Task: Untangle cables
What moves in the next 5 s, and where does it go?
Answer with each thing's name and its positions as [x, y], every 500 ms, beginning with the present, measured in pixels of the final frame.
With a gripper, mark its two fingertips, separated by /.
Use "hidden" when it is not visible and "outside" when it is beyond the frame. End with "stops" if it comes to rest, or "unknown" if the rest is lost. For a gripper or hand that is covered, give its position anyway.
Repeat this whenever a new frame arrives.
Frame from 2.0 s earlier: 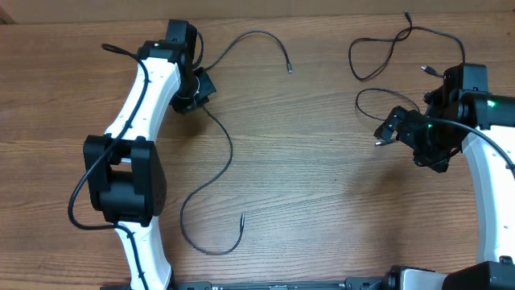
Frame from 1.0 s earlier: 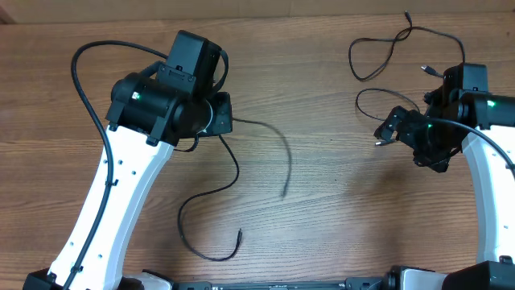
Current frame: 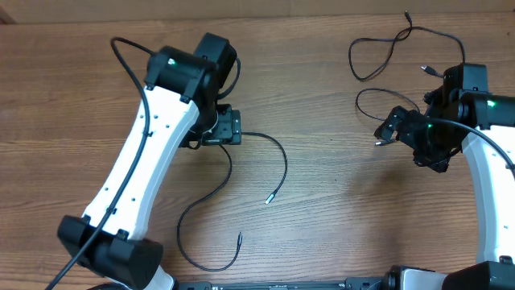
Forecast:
robot's left gripper: [190, 144]/[230, 141] [152, 117]/[201, 104] [57, 167]/[104, 132] [45, 192]/[86, 152] stops
robot's right gripper: [378, 136]/[414, 156] [378, 135]/[414, 156] [378, 136]/[414, 156] [378, 135]/[414, 156] [355, 108]/[381, 128] [305, 133]/[340, 144] [281, 148]/[311, 156] [274, 159]/[304, 166] [274, 163]/[299, 166] [277, 167]/[300, 169] [284, 169]/[294, 170]

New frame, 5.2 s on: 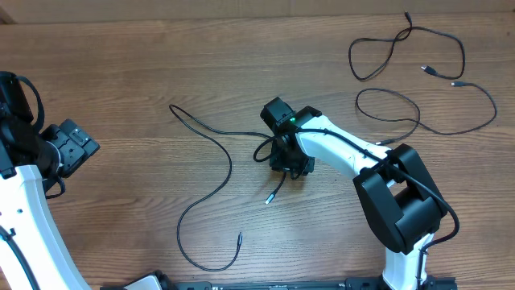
black cable with silver plugs: [227, 180] [227, 179] [239, 178] [278, 174] [336, 175] [374, 183] [388, 193] [385, 204] [385, 204] [386, 202] [398, 193]
robot's right gripper: [282, 168]/[296, 170] [288, 169]/[288, 169] [310, 167]/[310, 167] [372, 151]/[372, 151] [459, 169]/[459, 169] [507, 198]/[507, 198] [506, 191]/[513, 218] [462, 157]/[485, 198] [393, 157]/[421, 187] [387, 175]/[395, 182] [430, 164]/[430, 164]

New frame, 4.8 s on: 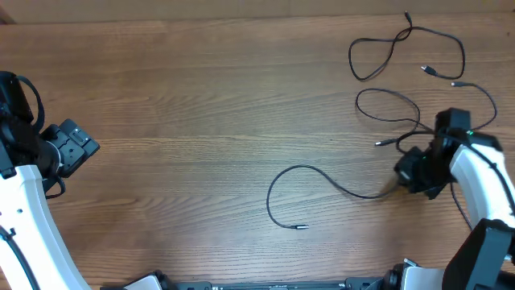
black cable with silver plugs: [387, 199] [415, 184] [414, 172] [424, 170] [448, 184] [457, 192] [454, 193] [445, 197] stops
robot's right gripper: [403, 181]/[403, 181] [461, 148]/[461, 148] [460, 131]/[460, 131] [472, 132]/[472, 132] outside outside outside [489, 153]/[500, 191] [402, 140]/[428, 168] [363, 155]/[391, 173] [362, 163]/[384, 175]

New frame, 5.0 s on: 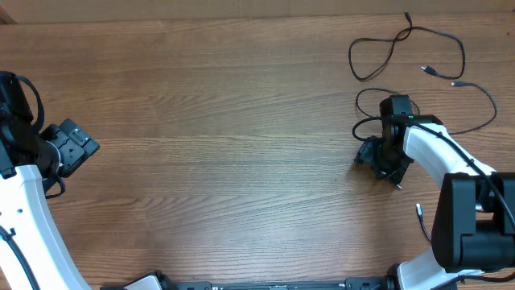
black cable with silver plugs: [445, 197] [445, 197] [445, 197] [445, 197] [445, 197] [445, 200] [445, 205] [446, 209] stops
robot's right gripper: [362, 163]/[384, 175] [366, 169]/[389, 178] [363, 148]/[395, 158] [370, 159]/[400, 169] [375, 163]/[390, 168] [382, 175]/[382, 175] [380, 186]/[380, 186] [368, 181]/[391, 192] [389, 145]/[422, 169] [491, 165]/[504, 206] outside

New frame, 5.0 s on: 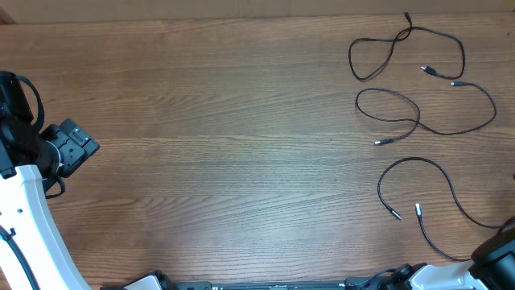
black cable with silver plugs: [446, 209] [446, 209] [449, 199] [448, 189] [446, 184] [446, 184] [439, 176] [436, 171] stops
thin black looped cable: [423, 114] [423, 114] [423, 114] [422, 113] [421, 113] [421, 113] [416, 111] [412, 109] stops
robot's right gripper: outside outside outside outside [510, 162]/[510, 162] [499, 144]/[513, 180] [460, 128]/[474, 160] [433, 131]/[458, 161] [473, 127]/[494, 163] [385, 112]/[418, 129] [342, 131]/[367, 135]

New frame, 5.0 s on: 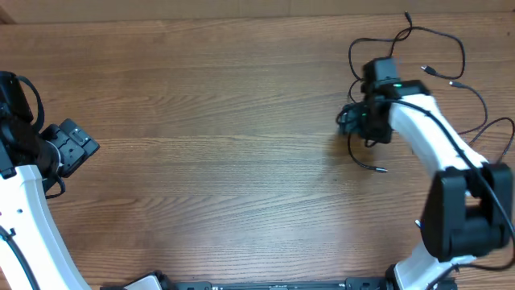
black cable with silver plugs: [439, 169] [439, 169] [439, 169] [443, 175] [449, 191] [451, 195] [447, 194] stops
robot's right gripper: [342, 131]/[367, 135] [345, 133]/[360, 135] [349, 143]/[354, 144] [356, 158]/[356, 158] [375, 176]/[375, 176] [380, 180]/[380, 180] [381, 179]/[389, 182] [360, 155]/[396, 168] [357, 95]/[389, 113] [373, 108]/[402, 130] [384, 105]/[409, 131]

